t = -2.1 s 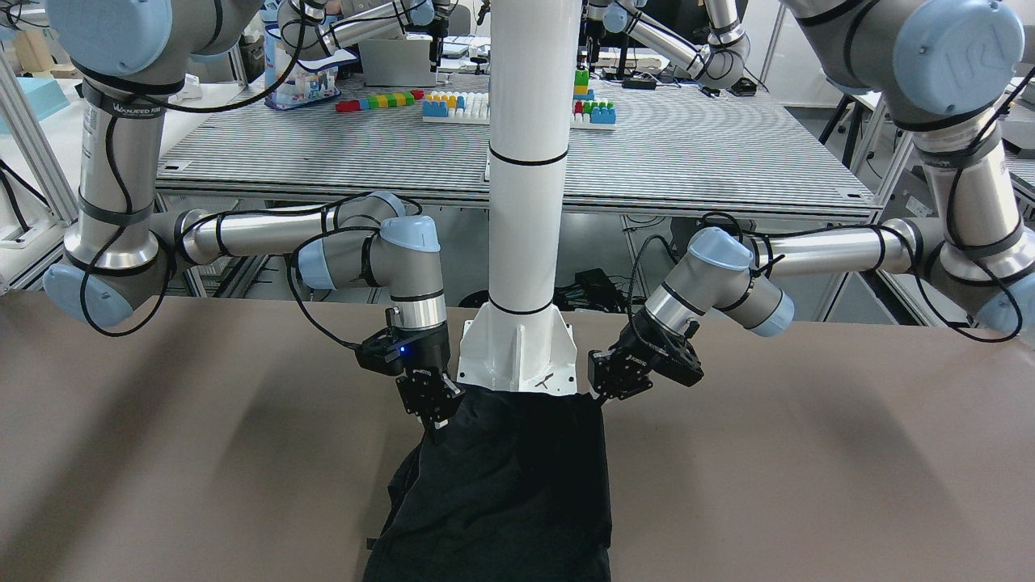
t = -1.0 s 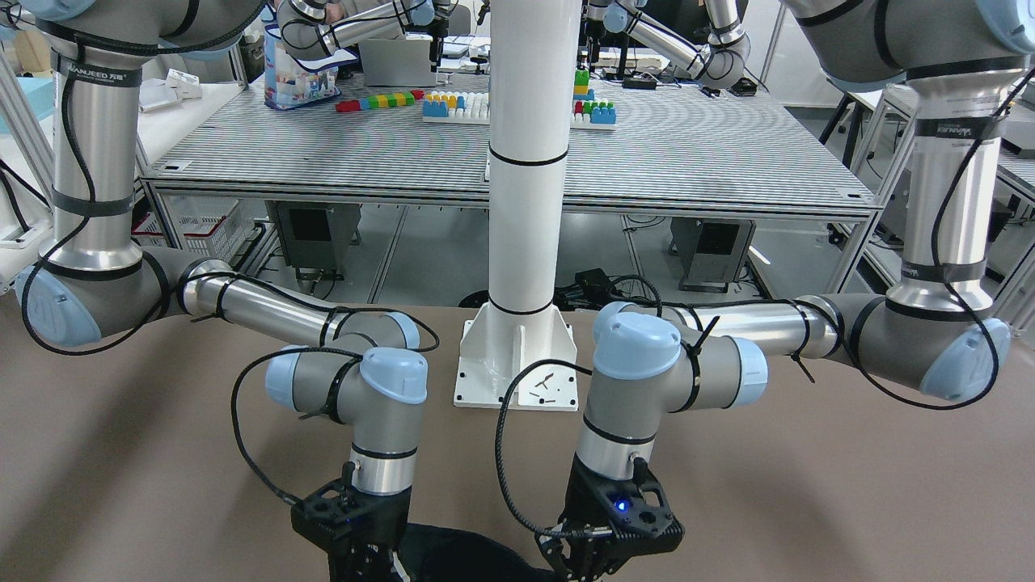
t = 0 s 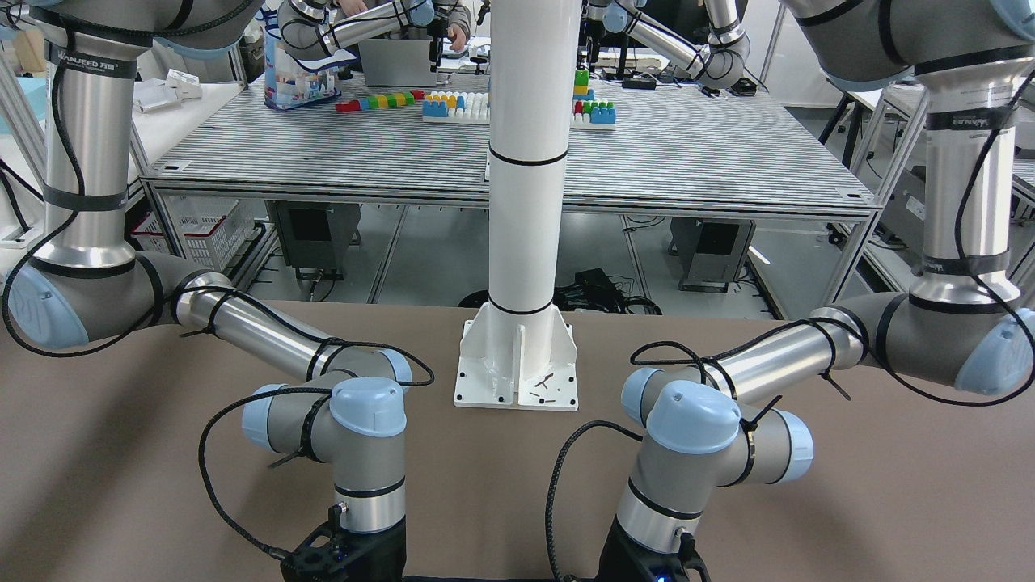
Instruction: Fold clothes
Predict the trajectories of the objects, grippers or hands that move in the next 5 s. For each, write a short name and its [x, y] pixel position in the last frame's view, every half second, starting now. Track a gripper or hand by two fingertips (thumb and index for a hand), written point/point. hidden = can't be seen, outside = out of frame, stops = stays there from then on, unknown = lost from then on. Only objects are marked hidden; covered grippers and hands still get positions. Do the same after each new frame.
multicoloured toy brick strip: [378, 102] [380, 98] [400, 68] [449, 41] [477, 50] [483, 61] stops
right gripper: outside outside outside outside outside outside outside outside outside [531, 565]/[591, 571] [545, 580]/[608, 580]
human hand on the left: outside [390, 91]/[383, 99] [408, 63]/[403, 69] [446, 35]/[448, 33] [473, 46]/[476, 49] [481, 60]/[480, 71] stops
human hand on the right: [451, 31]/[456, 39] [458, 51]/[462, 60] [448, 59]/[452, 68] [459, 51]/[463, 59] outside outside outside outside outside outside outside

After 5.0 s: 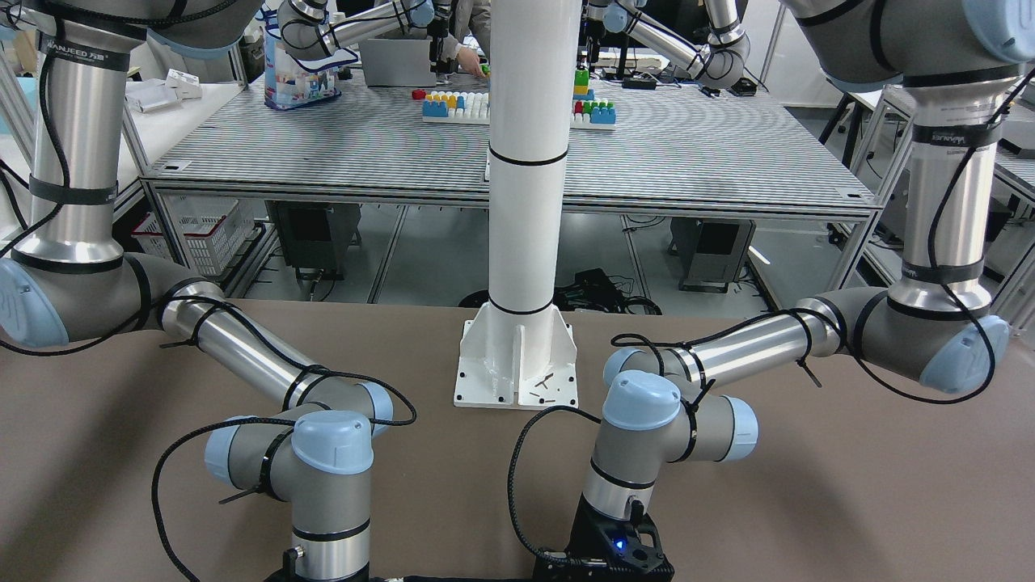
right gripper: [545, 580]/[608, 580] [544, 580]/[610, 580] [542, 580]/[612, 580] [539, 580]/[610, 580] [534, 580]/[604, 580] [532, 580]/[602, 580] outside outside outside outside [534, 579]/[585, 580]

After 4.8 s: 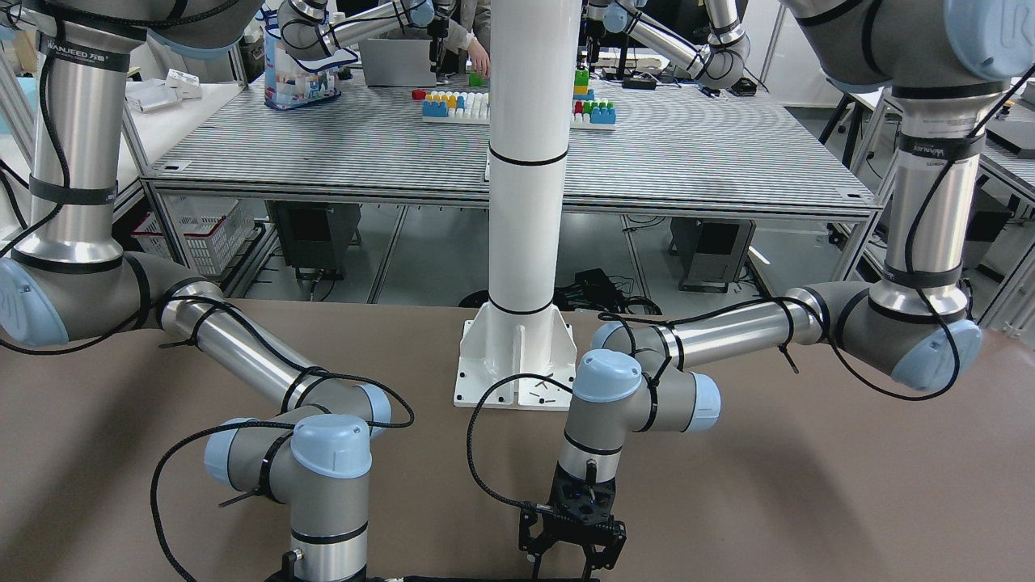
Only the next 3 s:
human hand on the left: [477, 71]/[485, 76] [457, 53]/[461, 58] outside outside outside outside outside

